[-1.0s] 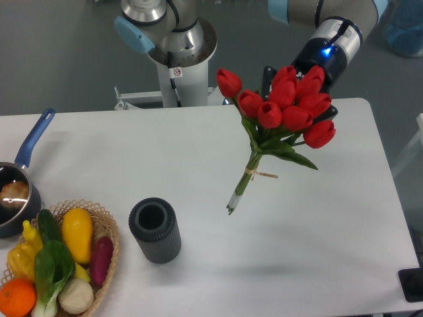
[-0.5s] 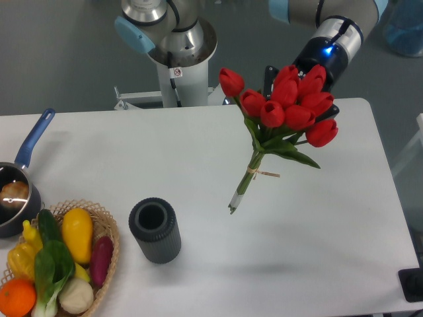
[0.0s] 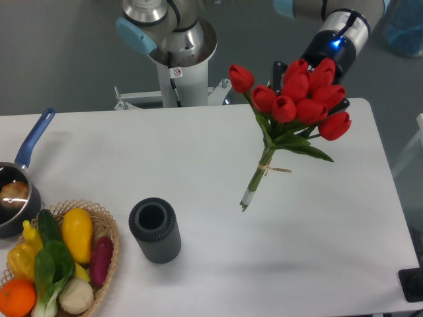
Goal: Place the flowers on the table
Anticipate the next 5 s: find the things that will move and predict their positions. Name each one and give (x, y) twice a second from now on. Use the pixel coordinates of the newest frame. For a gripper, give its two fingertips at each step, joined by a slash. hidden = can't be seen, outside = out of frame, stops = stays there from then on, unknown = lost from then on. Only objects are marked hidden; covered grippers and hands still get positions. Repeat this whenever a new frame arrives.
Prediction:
red tulip bouquet: (290, 120) (292, 129) (288, 141) (278, 153) (269, 163) (259, 170) (258, 170) (258, 171) (259, 172) (261, 173) (262, 176)
gripper: (291, 136)/(274, 126) (300, 142)/(282, 133) (300, 155)/(283, 148) (297, 162)/(281, 155) (287, 167)/(273, 161) (277, 170)/(263, 163) (279, 164)/(266, 157) (274, 166)/(262, 158) (275, 166)/(266, 157) (275, 170)/(267, 161) (277, 171)/(270, 162)

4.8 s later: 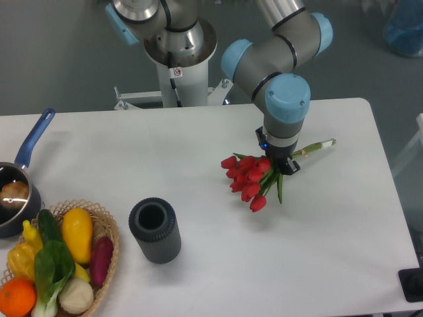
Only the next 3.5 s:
red tulip bouquet: (262, 172) (261, 182) stops
gripper: (279, 169)/(271, 160) (274, 181)/(267, 171) (272, 182)/(265, 171) (270, 182)/(263, 171) (269, 182)/(262, 169) (273, 185)/(262, 168) (284, 188)/(265, 160) (287, 188)/(257, 168)

